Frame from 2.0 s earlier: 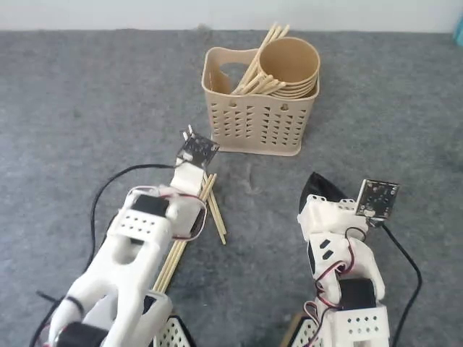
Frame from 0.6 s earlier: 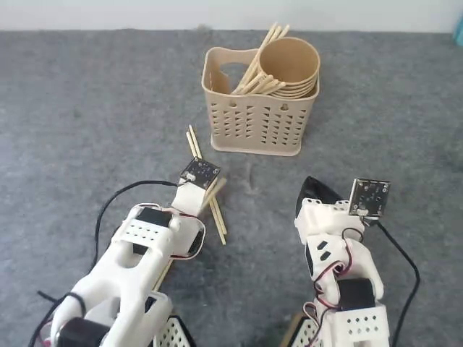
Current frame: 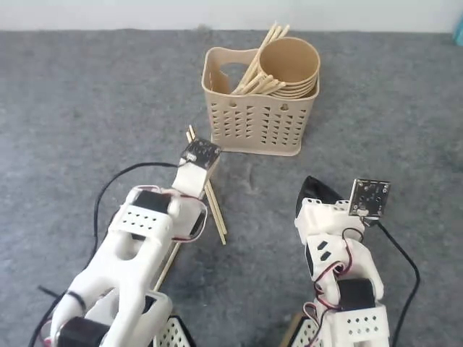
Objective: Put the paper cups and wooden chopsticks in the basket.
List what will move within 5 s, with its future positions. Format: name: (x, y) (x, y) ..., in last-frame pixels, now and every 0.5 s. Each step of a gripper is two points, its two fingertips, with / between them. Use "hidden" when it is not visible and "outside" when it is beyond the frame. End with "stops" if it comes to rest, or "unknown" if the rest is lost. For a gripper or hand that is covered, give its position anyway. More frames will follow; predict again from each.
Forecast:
wooden chopstick: (184, 212) (171, 172) (170, 113) (169, 54) hidden (220, 14) (217, 39) (213, 64) (206, 74) (198, 73) (192, 73)
wooden chopstick: (182, 210) (168, 171) (169, 111) (170, 51) hidden (222, 12) (219, 37) (214, 63) (208, 73) (200, 73) (194, 73)
left gripper: (184, 204)/(190, 207) (171, 164)/(177, 167) outside outside outside (208, 0)/(217, 0) (205, 16)/(214, 15) (195, 23)/(234, 23) (186, 66)/(240, 67) (178, 136)/(232, 137) (173, 193)/(224, 194)

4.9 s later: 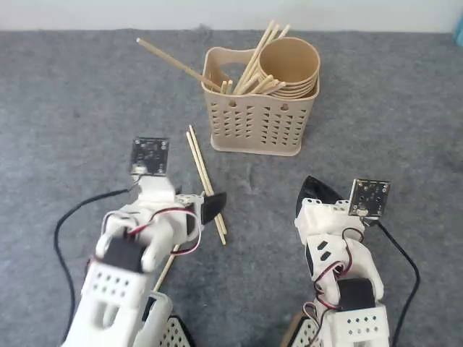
wooden chopstick: (177, 247) (179, 246) (181, 246) (182, 246) (181, 247) (181, 247) (182, 246) (185, 246) (178, 242) (168, 224) (159, 205)
left gripper: (172, 192)/(226, 193) (177, 198)/(219, 200) (181, 204)/(212, 206) (182, 203)/(203, 206) (168, 178)/(185, 175) (148, 174)/(162, 168) (156, 191)/(175, 187) (171, 196)/(186, 193) (169, 191)/(180, 189) (147, 175)/(157, 172) (125, 159)/(133, 156)
right gripper: (307, 177)/(311, 176) (307, 177)/(311, 176) (307, 177)/(311, 176) (302, 182)/(306, 180) (275, 207)/(279, 205) (244, 225)/(247, 221) (234, 218)/(239, 214) (235, 231)/(242, 226) (233, 229)/(240, 224) (222, 220)/(234, 212) (211, 210)/(228, 201)

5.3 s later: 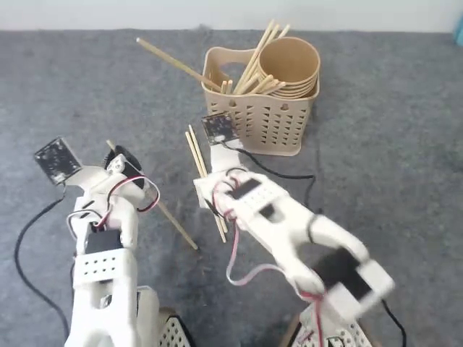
wooden chopstick: (192, 73) (192, 73) (192, 73) (192, 73) (192, 73) (194, 75) (206, 87) (218, 98) (228, 108) stops
wooden chopstick: (194, 73) (194, 73) (194, 73) (194, 73) (194, 73) (196, 75) (207, 88) (218, 100) (227, 110) stops
wooden chopstick: (208, 179) (208, 185) (207, 183) (205, 173) hidden hidden hidden hidden (211, 46) stops
wooden chopstick: (205, 187) (208, 194) (209, 193) (208, 185) hidden hidden hidden hidden (282, 41) stops
left gripper: (111, 150)/(119, 146) (114, 152)/(122, 149) (115, 153)/(123, 150) (115, 153)/(123, 150) (115, 153)/(123, 150) (116, 155)/(126, 150) (120, 161)/(138, 151) (124, 167)/(151, 151) (129, 173)/(164, 152) (134, 183)/(162, 166) (135, 183)/(150, 176)
right gripper: (205, 205)/(224, 194) (206, 201)/(218, 195) (206, 194)/(214, 191) (211, 154)/(219, 150) (225, 68)/(235, 67) (240, 4)/(251, 4) (254, 24)/(267, 23) (269, 43)/(283, 41) (287, 89)/(302, 86) (288, 184)/(302, 183) (286, 201)/(299, 200)

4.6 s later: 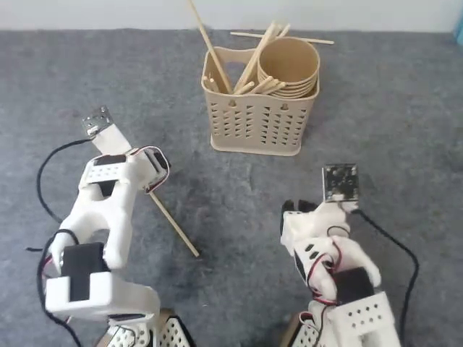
wooden chopstick: (156, 201) (156, 201) (152, 197) (147, 193) (131, 120) (142, 40) (175, 23) (209, 44) (226, 108) stops
left gripper: (135, 185)/(161, 169) (135, 182)/(147, 177) (132, 177)/(141, 173) (129, 172)/(135, 169) (108, 94)/(115, 91) (119, 20)/(127, 18) (158, 5)/(168, 5) (195, 17)/(205, 16) (204, 41)/(260, 56) (153, 95)/(175, 98) (143, 144)/(157, 143)
right gripper: (287, 201)/(301, 200) (286, 201)/(298, 200) (285, 201)/(297, 200) (284, 200)/(297, 200) (284, 200)/(296, 200) (284, 200)/(296, 200) (284, 200)/(296, 200) (284, 200)/(296, 200) (284, 200)/(296, 200) (284, 199)/(296, 198) (292, 212)/(302, 210)

